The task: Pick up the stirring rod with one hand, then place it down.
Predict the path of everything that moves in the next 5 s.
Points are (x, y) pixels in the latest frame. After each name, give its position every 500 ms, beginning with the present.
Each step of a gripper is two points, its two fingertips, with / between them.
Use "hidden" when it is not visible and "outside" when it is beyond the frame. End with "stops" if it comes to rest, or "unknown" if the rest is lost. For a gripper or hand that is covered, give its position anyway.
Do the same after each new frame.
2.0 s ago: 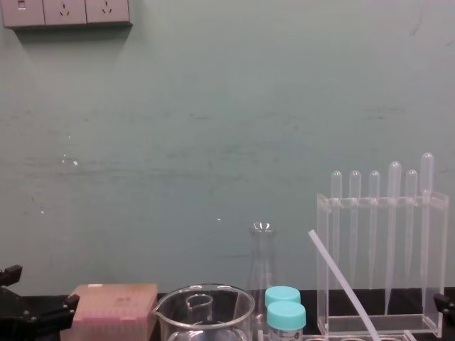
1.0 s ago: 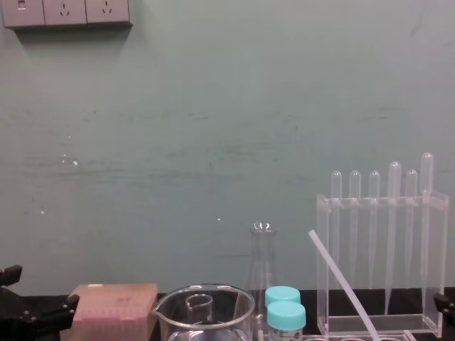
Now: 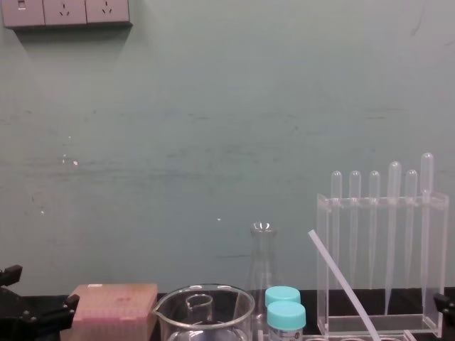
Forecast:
white plastic stirring rod: (358, 307) (358, 307) (358, 307) (358, 307) (358, 307) (358, 307) (358, 307) (358, 307) (359, 307) (358, 292) (355, 266)
right black gripper: (437, 300)/(454, 271) (453, 239)/(454, 208) (386, 229)/(436, 195) (333, 256)/(370, 225) (318, 263)/(349, 244) (309, 268)/(338, 250) (310, 267)/(337, 249) (316, 264)/(334, 252) (323, 260)/(331, 255) (327, 240)/(331, 237) (328, 208)/(332, 205)

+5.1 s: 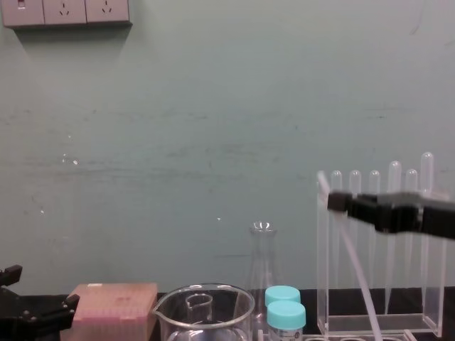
white plastic stirring rod: (355, 261) (368, 192) (373, 188) (376, 200) (378, 207) (378, 206) (378, 206) (378, 206) (378, 206) (378, 206) (380, 210)
right black gripper: (328, 202)/(332, 199) (356, 131)/(360, 127) (364, 127)/(368, 123) (366, 140)/(370, 135) (368, 147)/(372, 143) stops

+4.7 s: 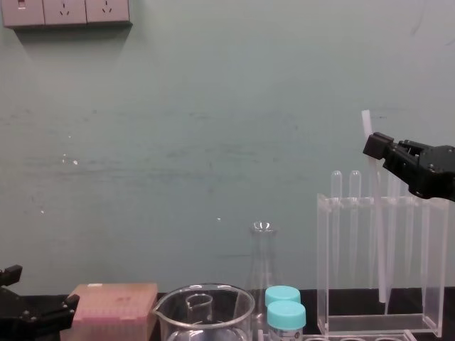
white plastic stirring rod: (378, 206) (382, 212) (381, 237) (370, 265) (365, 288) (365, 293) (364, 296) (359, 306) stops
right black gripper: (368, 146)/(372, 141) (369, 149)/(373, 145) (365, 175)/(369, 171) (351, 204)/(356, 200) (342, 228)/(346, 225) (341, 234)/(345, 230) (339, 235)/(345, 229) (331, 238)/(346, 223) (334, 224)/(359, 206) (370, 213)/(408, 199) (401, 240)/(446, 228)

